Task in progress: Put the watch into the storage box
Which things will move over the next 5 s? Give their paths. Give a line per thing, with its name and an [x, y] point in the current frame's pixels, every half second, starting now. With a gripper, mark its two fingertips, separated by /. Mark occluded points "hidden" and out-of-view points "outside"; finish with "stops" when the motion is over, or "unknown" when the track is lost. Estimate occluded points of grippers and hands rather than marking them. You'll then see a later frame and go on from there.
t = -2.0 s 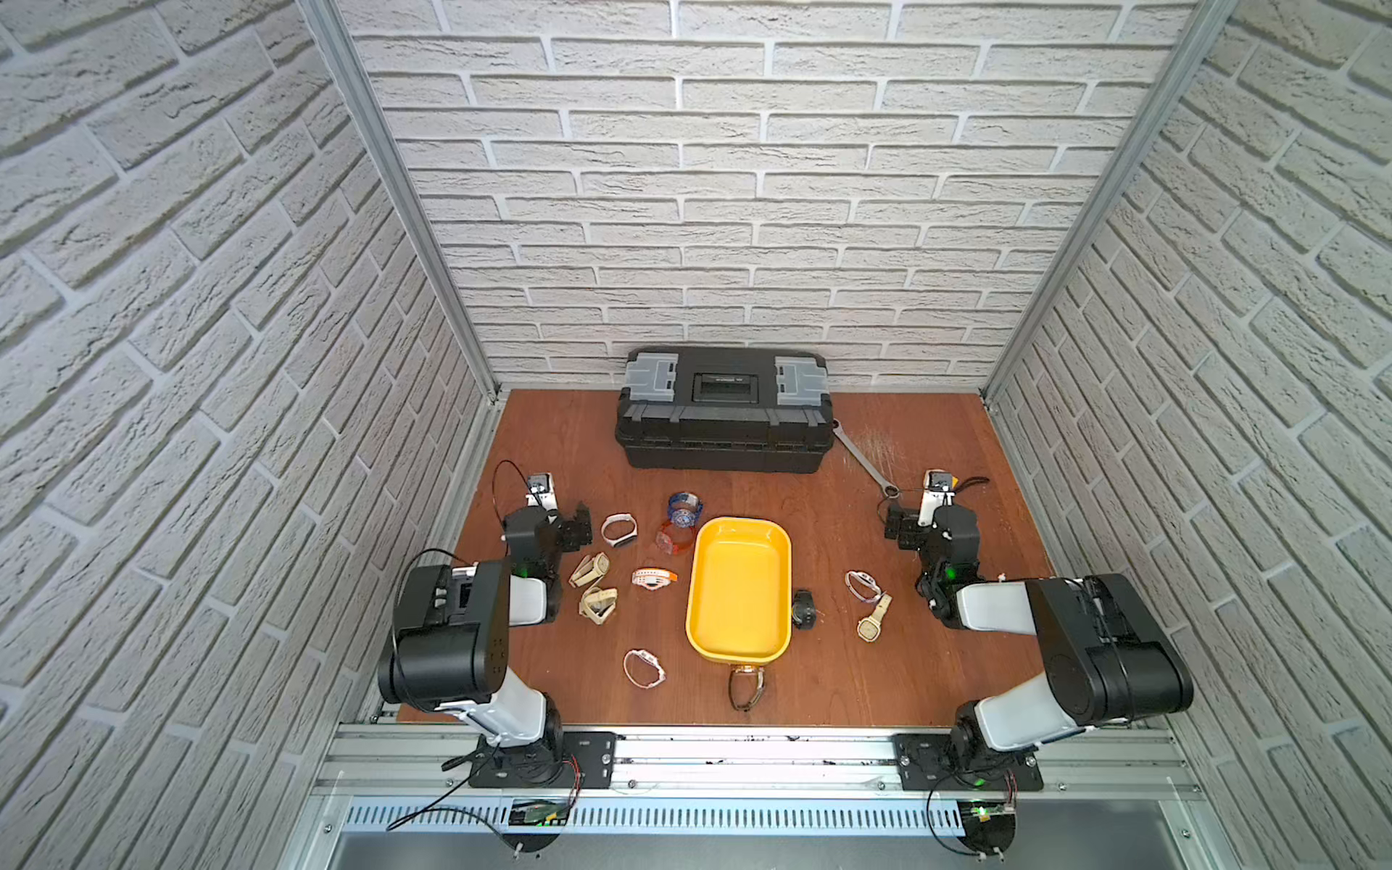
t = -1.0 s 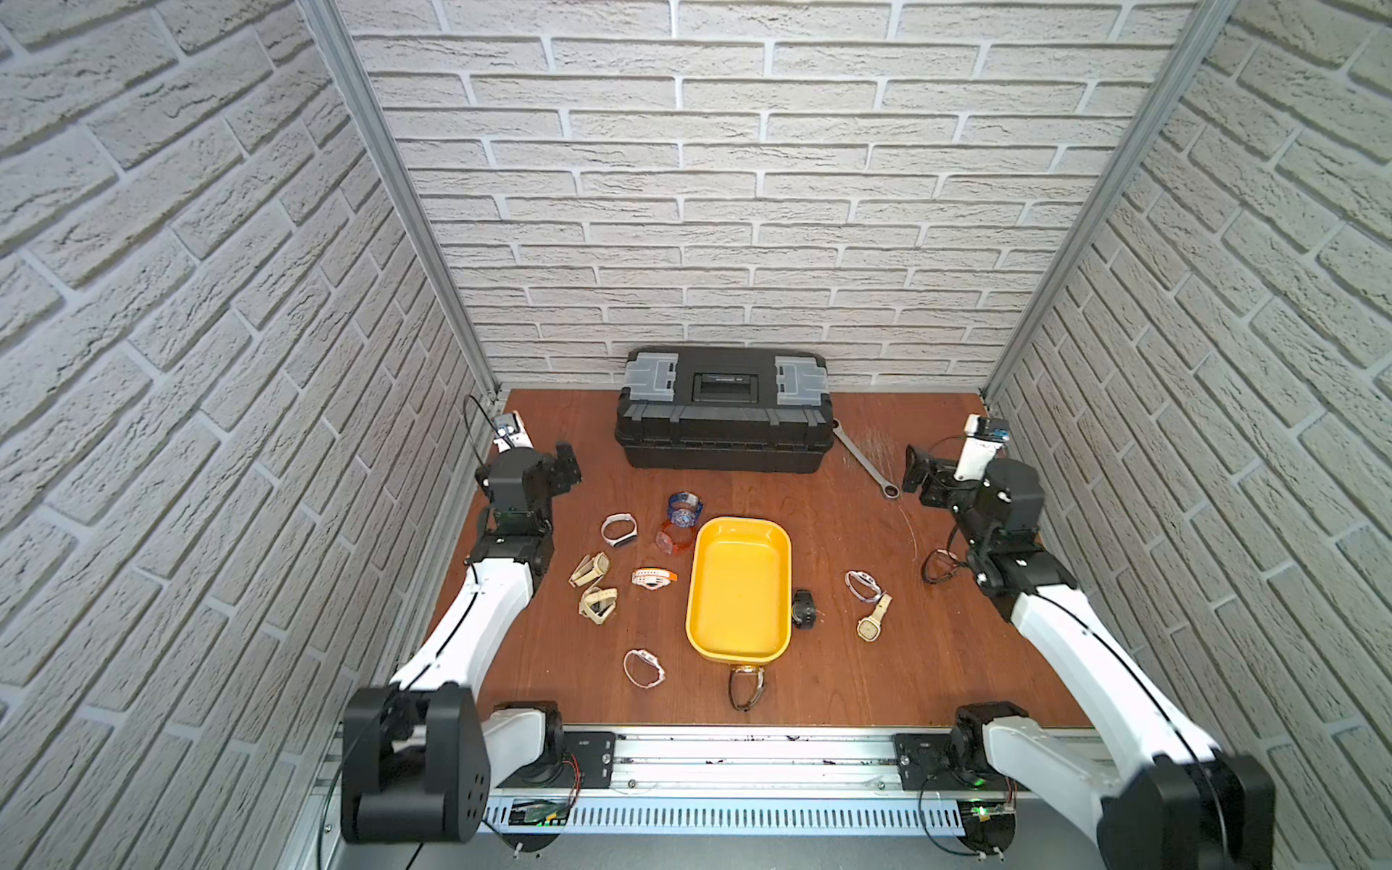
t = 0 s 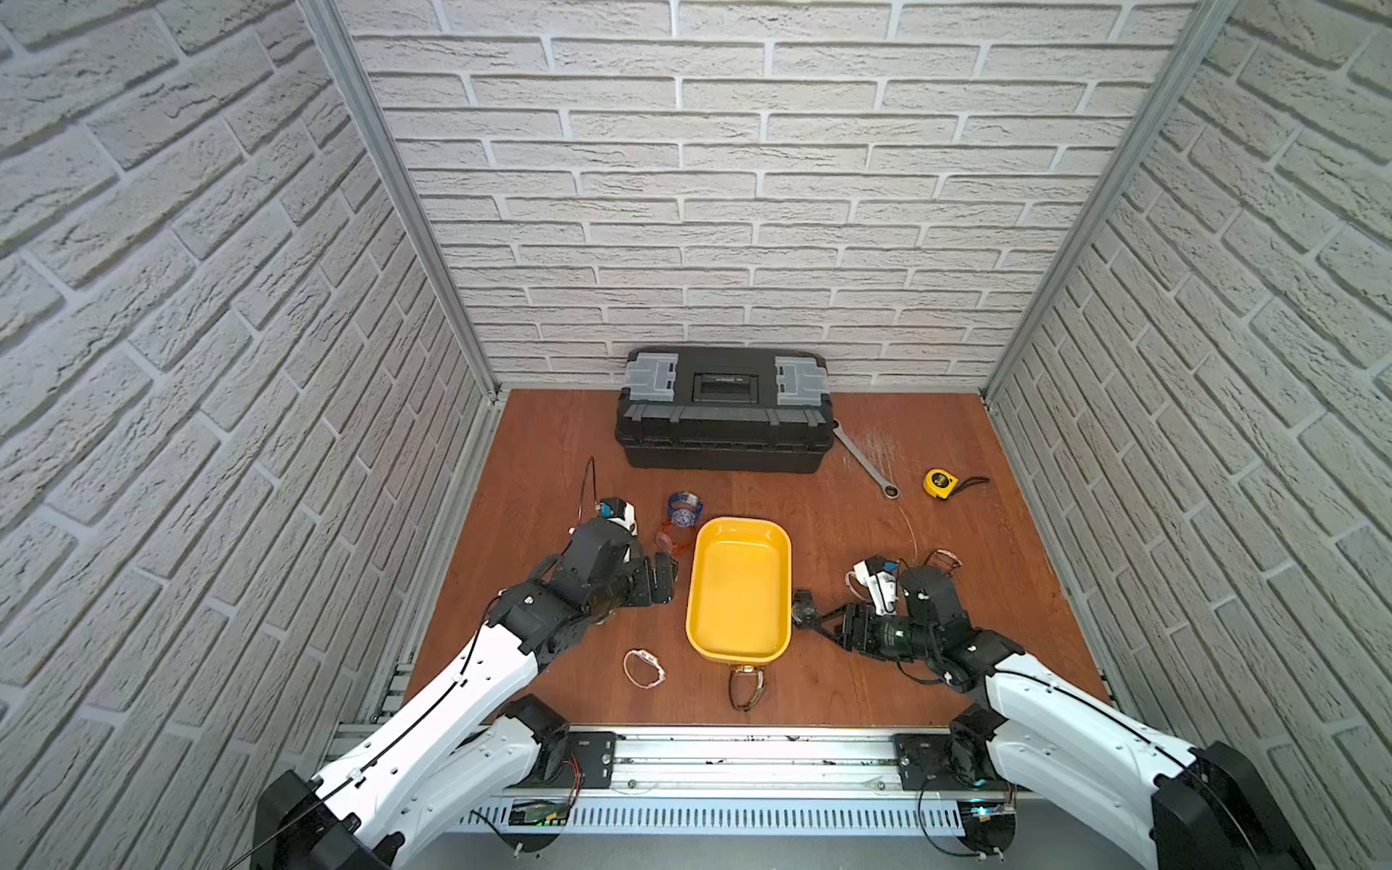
chunky black watch: [803, 609] [804, 608] [810, 597] [807, 572] hidden hidden [779, 607] stops
pale pink watch: [644, 668] [644, 668] [644, 668] [644, 668] [644, 668] [644, 668] [644, 668] [644, 668] [646, 662] [652, 640] [697, 587]
robot's left gripper: [623, 569]/[676, 566] [623, 572]/[676, 569] [622, 575]/[674, 571] [610, 575]/[664, 568] [597, 580]/[652, 572] [602, 594]/[655, 586] [607, 660]/[660, 652] [599, 678]/[638, 669] [608, 667]/[625, 663] [623, 659]/[625, 659] [689, 571]/[691, 571]
robot's right gripper: [813, 626]/[834, 633] [803, 610]/[818, 613] [803, 608]/[805, 609] [778, 582]/[780, 582] [748, 615]/[750, 614] [758, 622]/[774, 615] [738, 606]/[777, 588] [771, 609]/[817, 583] [791, 617]/[835, 590] [793, 617]/[837, 590] [802, 611]/[848, 585]

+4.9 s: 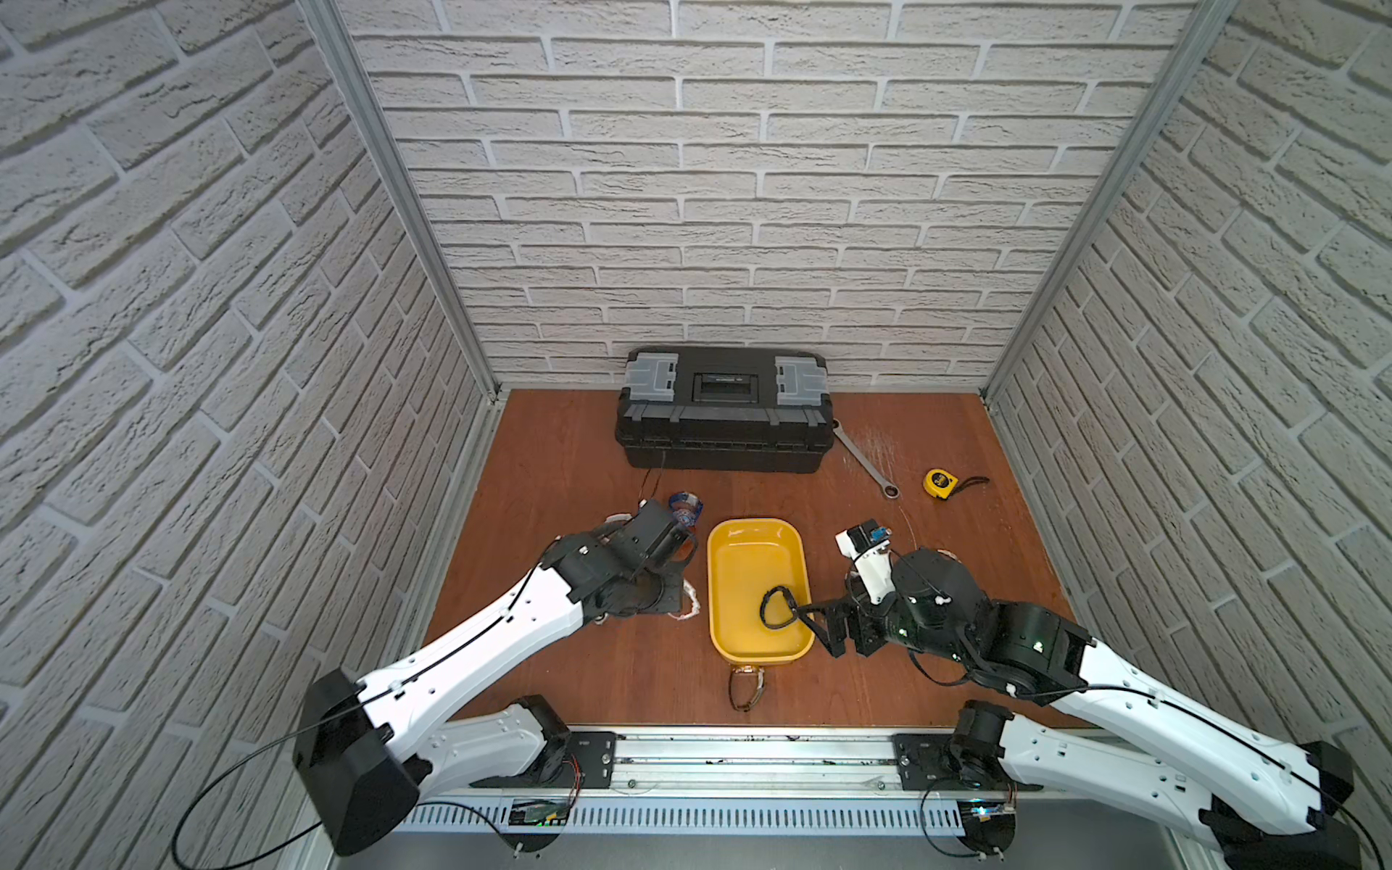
pale pink watch: [681, 600] [742, 550] [740, 552] [741, 549] [742, 548] [742, 548] [742, 548] [742, 548] [742, 548] hidden [742, 548]
dark watch with gold face: [746, 687] [746, 687] [746, 687] [746, 687] [746, 687] [746, 687] [744, 697] [749, 673] [741, 626] [727, 603] [730, 605]
robot's left gripper: [664, 593]/[666, 593] [730, 543]/[732, 544] [730, 552]/[738, 554] [713, 515]/[751, 524] [648, 543]/[705, 558] [624, 593]/[679, 612] [642, 623]/[691, 654] [652, 631]/[695, 669] [642, 610]/[691, 644] [618, 601]/[673, 622] [619, 600]/[675, 619]
robot's right gripper: [800, 611]/[845, 585] [817, 609]/[863, 586] [811, 622]/[857, 601] [791, 666]/[833, 644] [757, 691]/[799, 675] [747, 685]/[771, 678] [753, 686]/[756, 685] [749, 681]/[752, 680] [761, 580]/[764, 579] [735, 595]/[738, 593] [717, 599]/[755, 583]

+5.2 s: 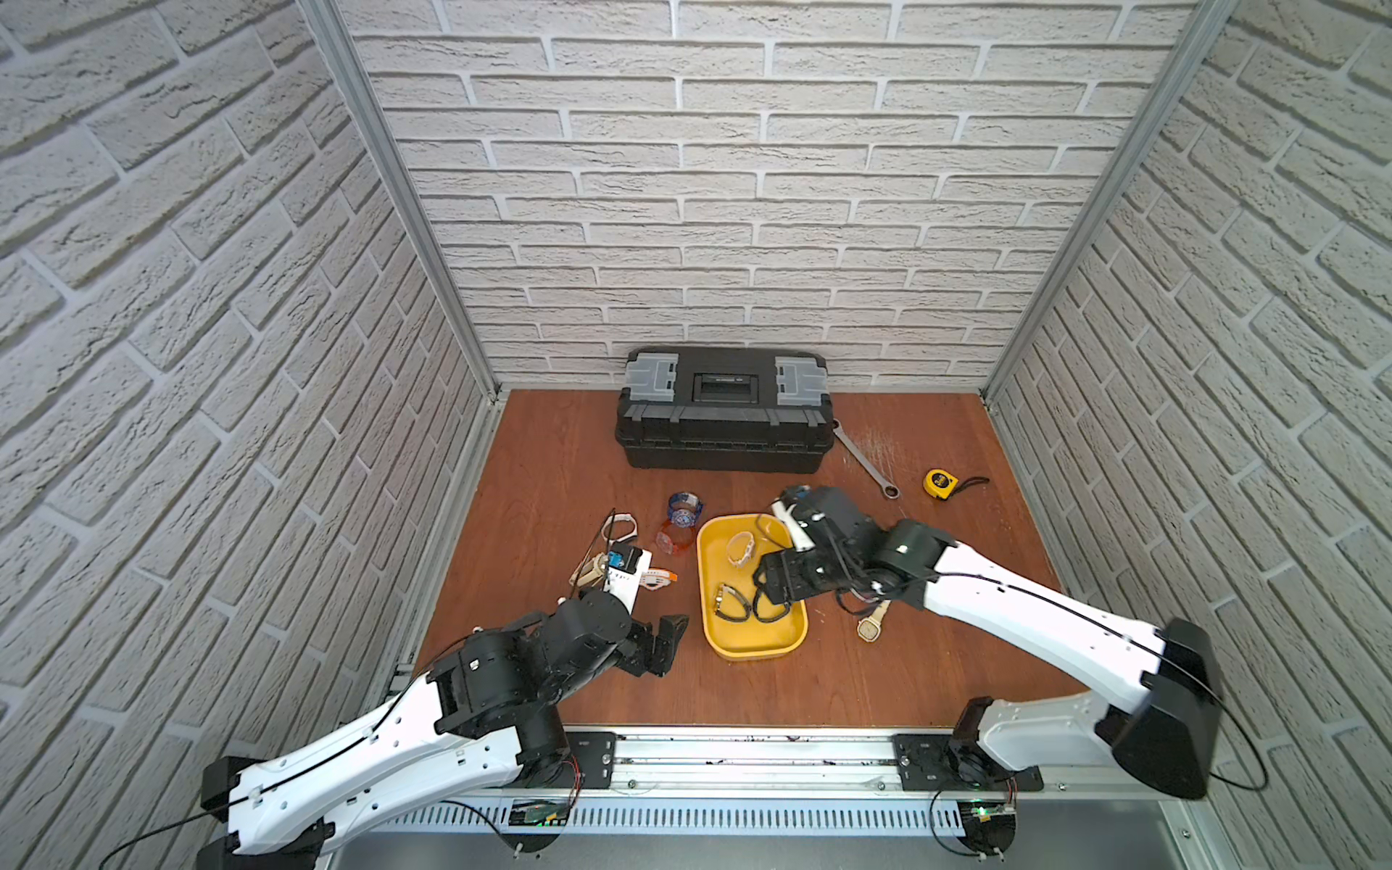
beige watch: [874, 620] [874, 620] [874, 620] [875, 620] [887, 614] [881, 598] hidden hidden hidden [768, 565] [768, 565]
robot's left gripper: [632, 598]/[687, 619] [673, 596]/[724, 623] [674, 593]/[725, 619] [670, 593]/[722, 618] [664, 593]/[716, 617] [654, 591]/[707, 611] [628, 589]/[683, 602] stops
robot's right gripper: [756, 577]/[801, 566] [856, 608]/[895, 628] [862, 609]/[890, 628] [863, 611]/[881, 624] [882, 611]/[884, 612] [859, 583]/[861, 584] [750, 556]/[752, 555] [751, 548]/[753, 547] [765, 546]/[767, 545] [757, 562]/[771, 557] [742, 548]/[788, 536]

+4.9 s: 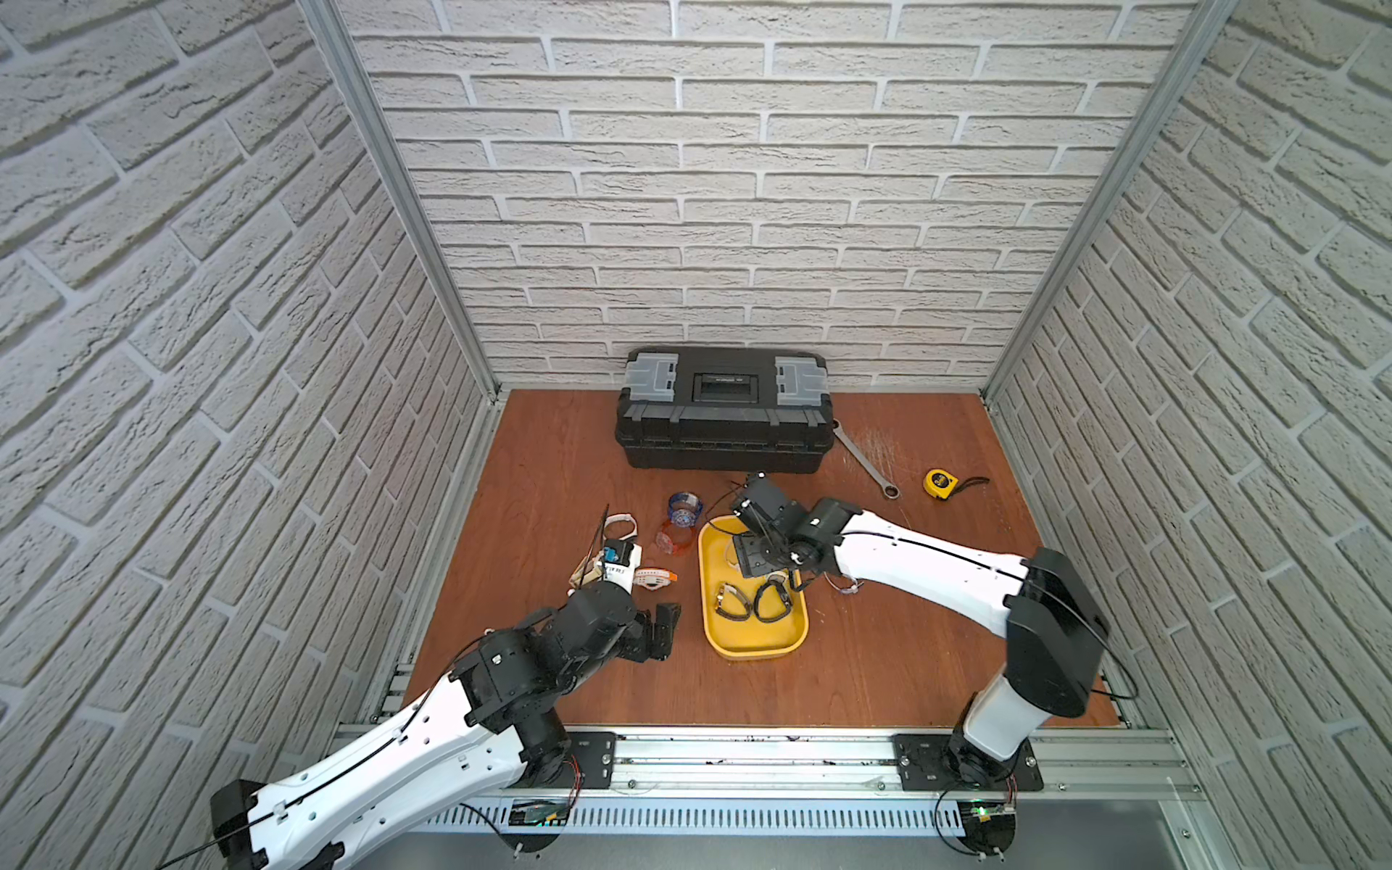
robot's left gripper: [623, 597]/[679, 608] [629, 590]/[677, 584] [645, 581]/[678, 559] [651, 573]/[666, 561] [652, 567]/[658, 564] [693, 559]/[698, 560] [731, 564]/[734, 566] [722, 562]/[735, 572] [724, 552]/[749, 571] [721, 524]/[764, 548] [701, 568]/[749, 595]
robot's right gripper: [743, 552]/[783, 541] [780, 568]/[831, 551] [813, 622]/[849, 595] [810, 628]/[845, 599] [809, 628]/[844, 600] [812, 627]/[848, 600] [817, 629]/[852, 601] [823, 627]/[859, 602] [823, 618]/[869, 604] [842, 588]/[887, 596] [839, 585]/[869, 587]

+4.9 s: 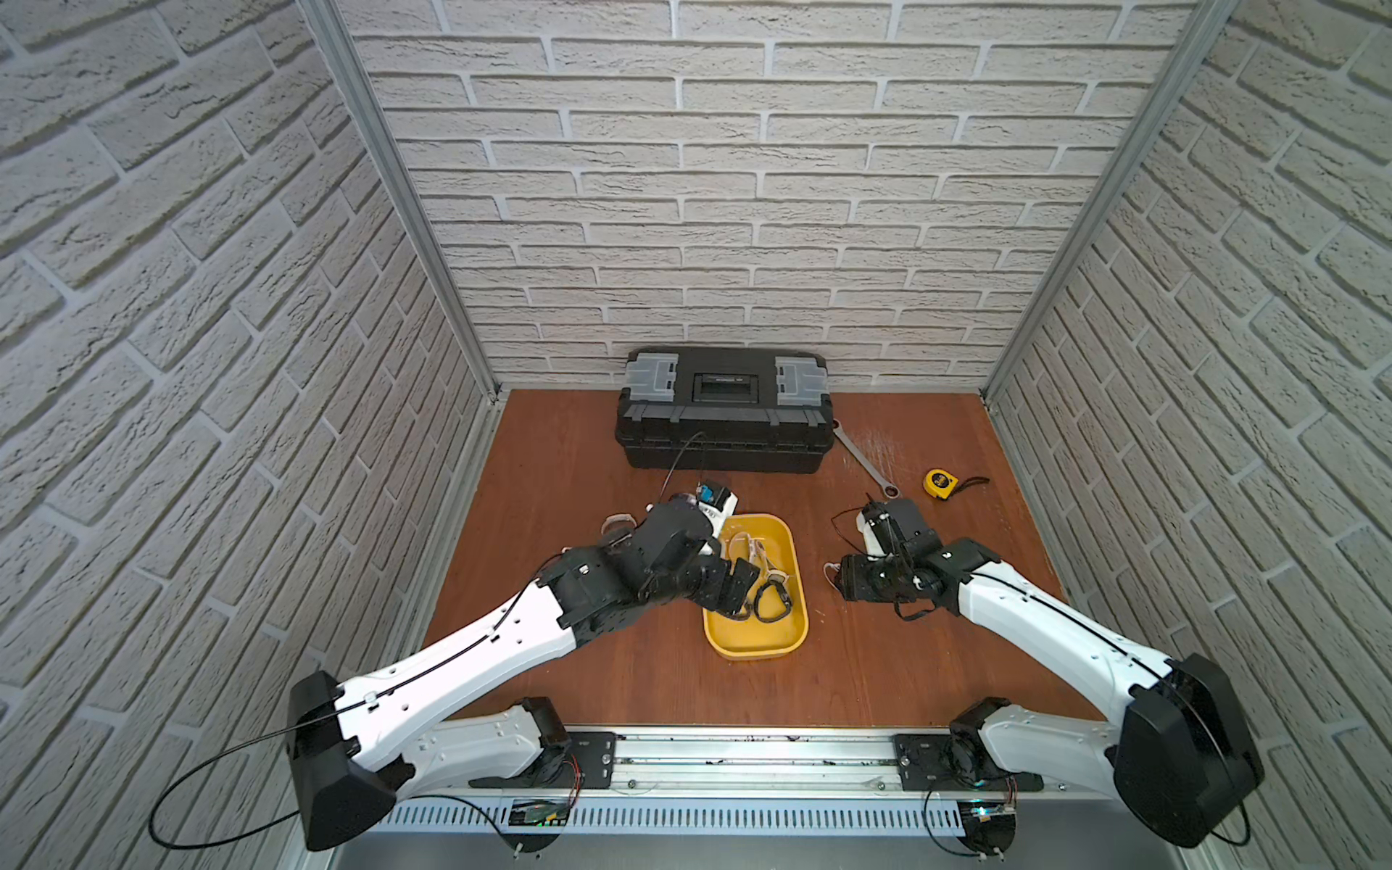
slim white watch: [842, 576] [843, 575] [839, 569] [836, 569] [837, 570] [835, 573] [833, 576] [787, 555] [735, 587] stops
robot's left gripper: [708, 550]/[758, 574] [691, 614]/[734, 656] [690, 621]/[733, 666] [683, 614]/[728, 656] [676, 612]/[723, 651] [676, 612]/[723, 651] [674, 614]/[722, 653] [671, 613]/[718, 651] [667, 612]/[715, 648] [665, 611]/[714, 645] [657, 602]/[709, 628]
robot's right gripper: [837, 581]/[869, 583] [846, 588]/[866, 589] [849, 574]/[853, 574] [844, 563]/[846, 563] [840, 571]/[862, 572] [842, 573]/[860, 574] [847, 574]/[850, 575] [804, 546]/[806, 546] [748, 578]/[751, 577] [749, 570]/[768, 563] [809, 542]/[859, 539]

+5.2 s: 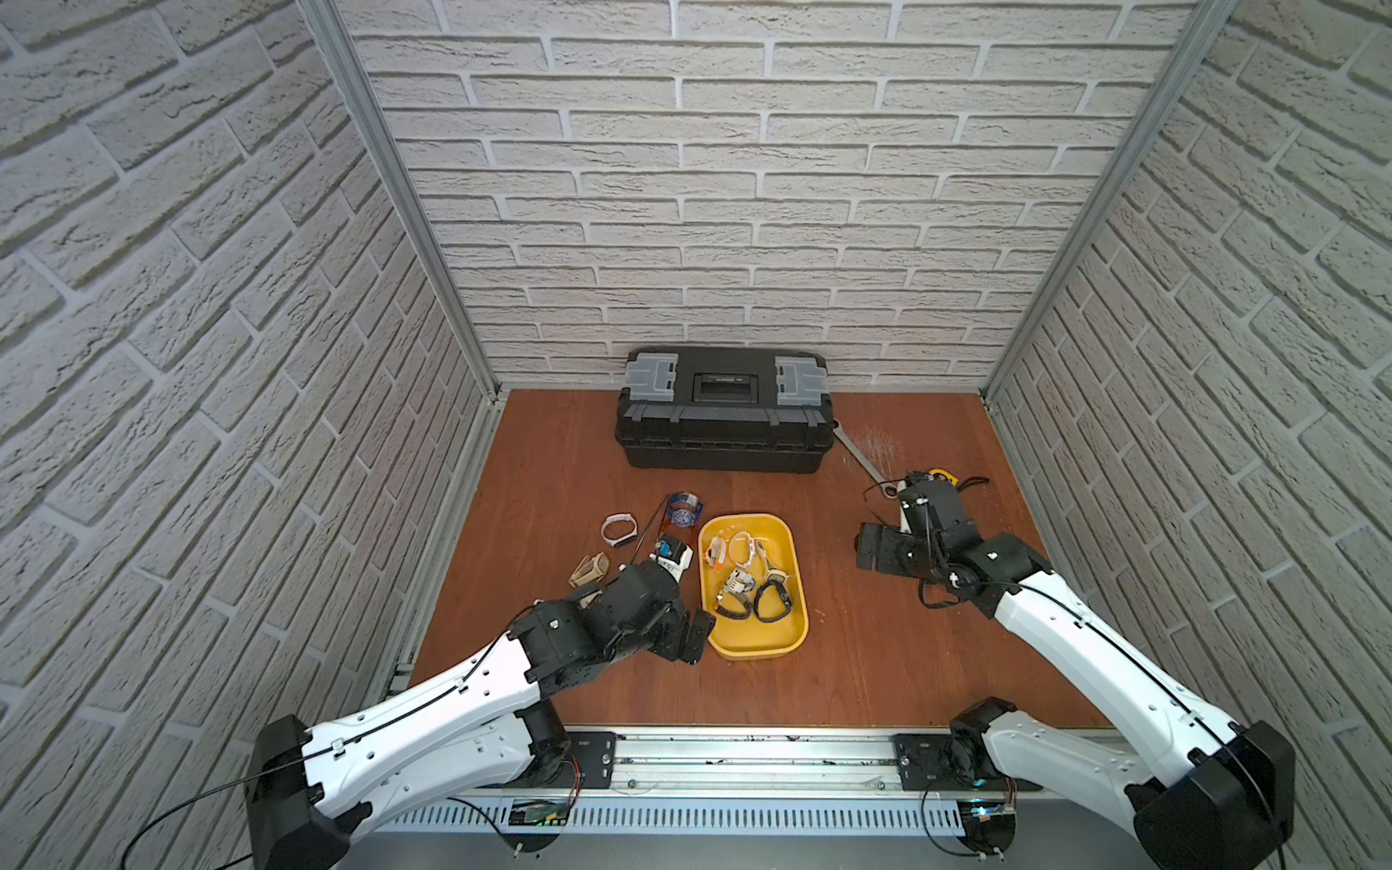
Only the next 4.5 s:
brown strap watch: hidden hidden [937, 568] hidden hidden hidden hidden hidden [768, 552] [768, 552]
robot's left gripper: [662, 601]/[714, 623] [708, 601]/[752, 636] [725, 607]/[764, 655] [718, 602]/[758, 650] [701, 591]/[744, 635] [681, 588]/[727, 626] [678, 588]/[725, 625] [674, 587]/[722, 623] [611, 574]/[668, 575] [577, 598]/[625, 578]
robot's right gripper: [858, 542]/[914, 550] [910, 558]/[956, 575] [909, 555]/[939, 564] [923, 558]/[926, 559] [836, 532]/[839, 532] [750, 556]/[752, 555] [753, 560]/[755, 559] [745, 556]/[768, 551] [754, 542]/[805, 527] [786, 584]/[832, 565]

